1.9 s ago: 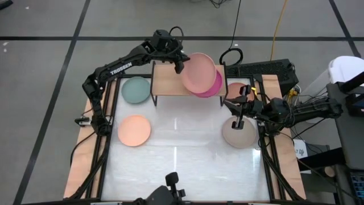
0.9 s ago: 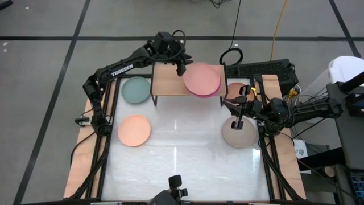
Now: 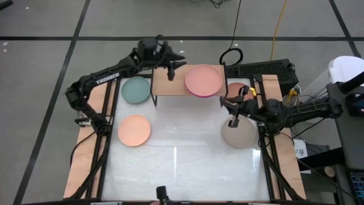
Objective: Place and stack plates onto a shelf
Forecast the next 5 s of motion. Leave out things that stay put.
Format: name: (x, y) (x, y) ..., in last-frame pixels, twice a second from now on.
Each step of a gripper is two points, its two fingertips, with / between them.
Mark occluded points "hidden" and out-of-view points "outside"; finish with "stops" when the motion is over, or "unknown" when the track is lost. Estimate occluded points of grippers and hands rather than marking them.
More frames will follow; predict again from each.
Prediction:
robot's left gripper: (184, 58)/(185, 63) (178, 76)/(179, 80) (178, 81)/(180, 85) (173, 74)/(175, 79) (158, 74)/(160, 78) (152, 80)/(153, 84) (152, 80)/(153, 85) (152, 81)/(154, 86) (153, 83)/(155, 87) (157, 89)/(158, 93) (158, 94)/(159, 99)
robot's right gripper: (220, 99)/(221, 98) (220, 96)/(221, 94) (219, 95)/(220, 94) (205, 94)/(206, 92) (193, 96)/(194, 94) (192, 99)/(192, 98) (195, 95)/(195, 93) (201, 111)/(201, 109) (220, 125)/(220, 123) (219, 139)/(220, 137) (222, 139)/(223, 136)

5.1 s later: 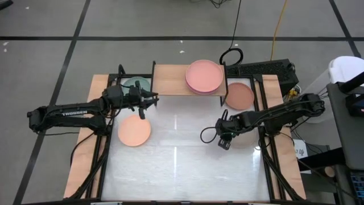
gray plate: (239, 132) (239, 132) (239, 132) (227, 130) (208, 127) (192, 112) (179, 81) (169, 71) (167, 76) (167, 80) (169, 76)
robot's left gripper: (158, 94)/(159, 99) (158, 95)/(159, 100) (158, 95)/(159, 100) (158, 96)/(159, 100) (158, 95)/(159, 100) (151, 92)/(152, 97) (146, 86)/(148, 91) stops
robot's right gripper: (222, 138)/(223, 135) (223, 137)/(225, 134) (224, 138)/(226, 134) (225, 141)/(226, 140) (212, 144)/(212, 144) (195, 126)/(195, 126) (180, 94)/(180, 94) (170, 83)/(170, 83) (168, 93)/(168, 93) (169, 94)/(169, 93) (172, 91)/(172, 88)

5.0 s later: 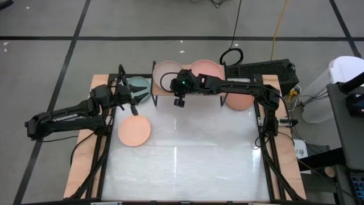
peach plate: (134, 130) (134, 130) (134, 130) (134, 130) (136, 128) (137, 128) (142, 126) (149, 124) (156, 123) (166, 85) (170, 69)
robot's left gripper: (147, 88)/(149, 93) (146, 87)/(148, 92) (141, 99)/(143, 103) (145, 116)/(145, 121) (145, 117)/(143, 121) (149, 114)/(147, 119) (149, 114)/(147, 118) (151, 116)/(151, 116) (157, 109)/(157, 110) (160, 60)/(160, 61) (160, 54)/(160, 54)
robot's right gripper: (172, 91)/(172, 88) (171, 98)/(172, 93) (178, 118)/(178, 112) (187, 126)/(187, 121) (189, 128)/(190, 122) (189, 128)/(190, 122) (190, 129)/(190, 123) (190, 128)/(190, 123) (191, 132)/(191, 126) (196, 136)/(196, 130) (196, 136)/(196, 129)

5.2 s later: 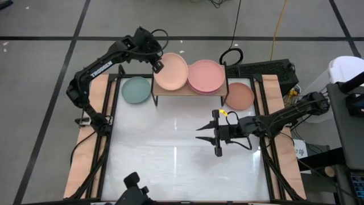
robot's left gripper: (160, 59)/(160, 59) (160, 59)/(161, 60) (157, 53)/(160, 58) (145, 41)/(149, 47) (138, 55)/(141, 61) (144, 70)/(146, 75) (149, 80)/(150, 85) stops
robot's right gripper: (196, 136)/(196, 130) (196, 136)/(196, 130) (196, 136)/(195, 130) (197, 125)/(198, 119) (200, 110)/(202, 105) (217, 104)/(219, 100) (227, 112)/(229, 108) (233, 113)/(236, 108) (233, 112)/(238, 106) (233, 112)/(238, 107) (230, 113)/(231, 113)

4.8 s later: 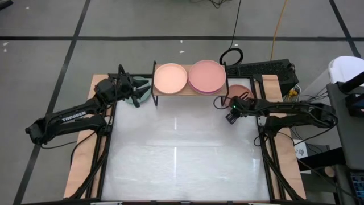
terracotta plate: (238, 98) (238, 107) (232, 121) (209, 124) (216, 83) (203, 61) (192, 67) (181, 73) (169, 78) stops
robot's right gripper: (232, 113)/(234, 111) (228, 118)/(229, 117) (225, 133)/(225, 133) (214, 137)/(214, 137) (218, 99)/(218, 99) (202, 77)/(202, 77) (174, 69)/(174, 69) (167, 84)/(167, 84) (167, 88)/(167, 86) (171, 84)/(172, 77) (184, 102)/(184, 94)

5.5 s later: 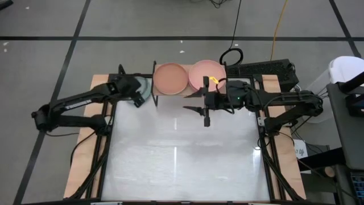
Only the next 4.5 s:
teal plate: (136, 90) (137, 90) (143, 85) (146, 87) (146, 88) (146, 89) (142, 89) (133, 85) (139, 73) (151, 66)
robot's left gripper: (136, 87)/(140, 91) (138, 95)/(141, 100) (135, 100)/(138, 104) (136, 99)/(139, 103) (140, 100)/(141, 105) (142, 98)/(143, 103) (144, 104)/(144, 104) (140, 100)/(140, 100) (140, 85)/(140, 85) (157, 85)/(157, 85)

